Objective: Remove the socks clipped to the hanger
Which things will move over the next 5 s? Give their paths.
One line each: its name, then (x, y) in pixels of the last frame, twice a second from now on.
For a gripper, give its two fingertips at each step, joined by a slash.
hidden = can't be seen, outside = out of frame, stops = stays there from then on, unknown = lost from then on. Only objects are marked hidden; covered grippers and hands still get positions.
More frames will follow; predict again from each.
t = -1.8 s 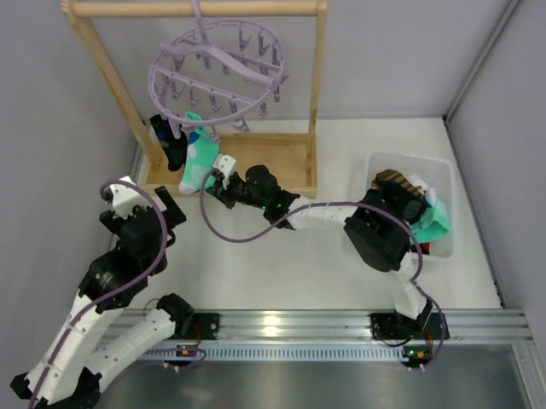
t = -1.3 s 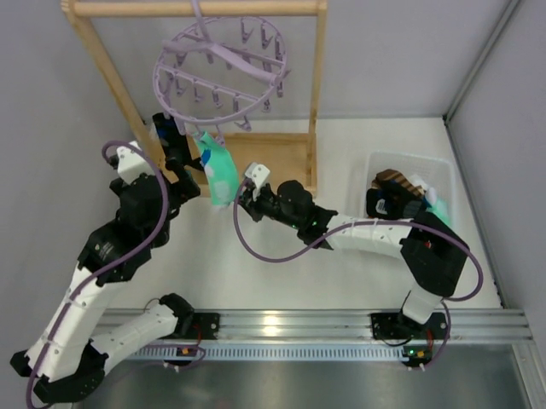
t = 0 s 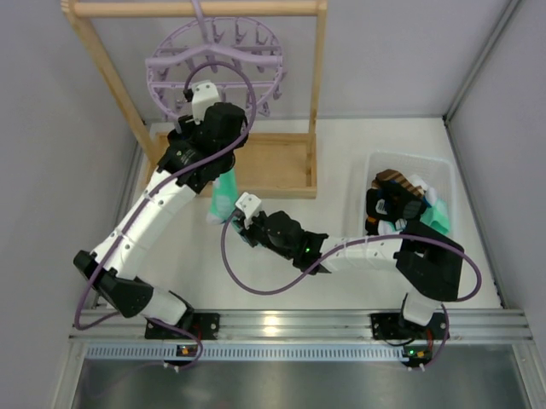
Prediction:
mint green sock: (225, 197) (235, 223) (290, 216) (365, 194) (390, 196) (391, 195) stops
black sock with blue patches: (181, 143) (180, 144) (189, 150) (199, 156) (190, 154) (185, 154) (184, 154) (184, 154) (186, 153) (191, 149) (217, 154)
robot's left gripper: (200, 140)/(226, 132) (206, 134)/(214, 132) (207, 147)/(240, 140) (173, 184)/(209, 177) (162, 195)/(198, 188) (145, 199)/(180, 186) (142, 195)/(171, 178) (160, 176)/(188, 169) (167, 171)/(195, 171) (184, 156)/(185, 156) (224, 165)/(224, 165)
robot's right gripper: (234, 221)/(234, 221) (232, 223)/(232, 222) (274, 215)/(275, 215) (380, 175)/(380, 175) (406, 205)/(406, 205) (401, 187)/(420, 195) (358, 175)/(381, 171) (325, 198)/(342, 186) (329, 208)/(343, 188) (330, 207)/(345, 186) (336, 193)/(356, 179)

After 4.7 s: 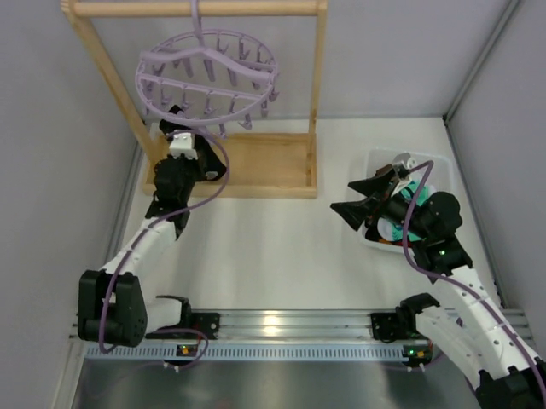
mint green sock: (394, 195) (394, 195) (395, 194) (404, 189) stops
black sock with blue patches: (195, 147) (231, 156) (263, 157) (274, 162) (277, 162) hidden hidden (270, 162) (270, 171) (273, 177) (284, 194)
purple round clip hanger: (207, 78) (217, 75) (209, 80) (205, 80) (210, 78) (213, 77) (200, 79) (219, 77) (194, 80) (223, 73) (220, 75)
robot's left gripper: (201, 155)/(201, 155) (241, 172)/(242, 172) (266, 171)/(266, 171) (271, 169)/(271, 169) (281, 170)/(282, 170) (285, 170)/(285, 170) (287, 171)/(287, 171) (277, 181)/(277, 181) (276, 198)/(276, 198) (283, 205)/(283, 205) (287, 209)/(287, 210)
robot's right gripper: (332, 203)/(348, 184) (334, 185)/(354, 170) (300, 142)/(329, 127) (245, 136)/(267, 121) (246, 125)/(264, 113) (242, 129)/(260, 116) (249, 119)/(253, 116) (249, 122)/(262, 113) (250, 119)/(259, 114) (245, 127)/(261, 116) (238, 135)/(252, 124)

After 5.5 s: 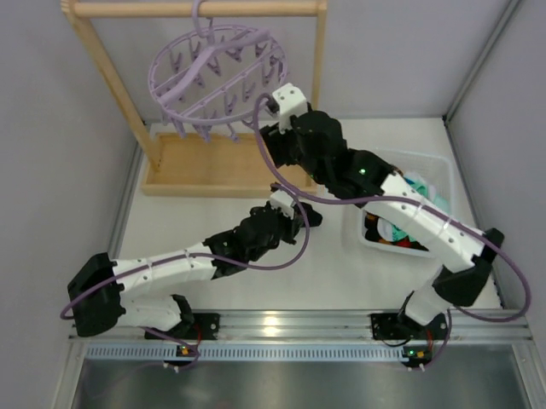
black sock with blue patches: (300, 213) (341, 205) (401, 171) (411, 206) (410, 207) (399, 210) (381, 213) stops
robot's left gripper: (303, 216)/(303, 216) (335, 187)/(335, 187) (398, 157)/(398, 157) (405, 221)/(405, 222) (398, 214)/(407, 223) (381, 187)/(403, 204) (269, 185)/(299, 191) (179, 195)/(213, 192) (145, 208)/(178, 198) (152, 217)/(184, 209) (155, 217)/(187, 210)
robot's right gripper: (270, 142)/(291, 128) (385, 168)/(414, 166) (440, 188)/(469, 193) (454, 199)/(481, 204) (448, 200)/(474, 205) (429, 197)/(455, 200) (393, 190)/(422, 190) (380, 202)/(416, 203) (397, 204)/(435, 205) (401, 207)/(439, 208) (401, 207)/(440, 208)

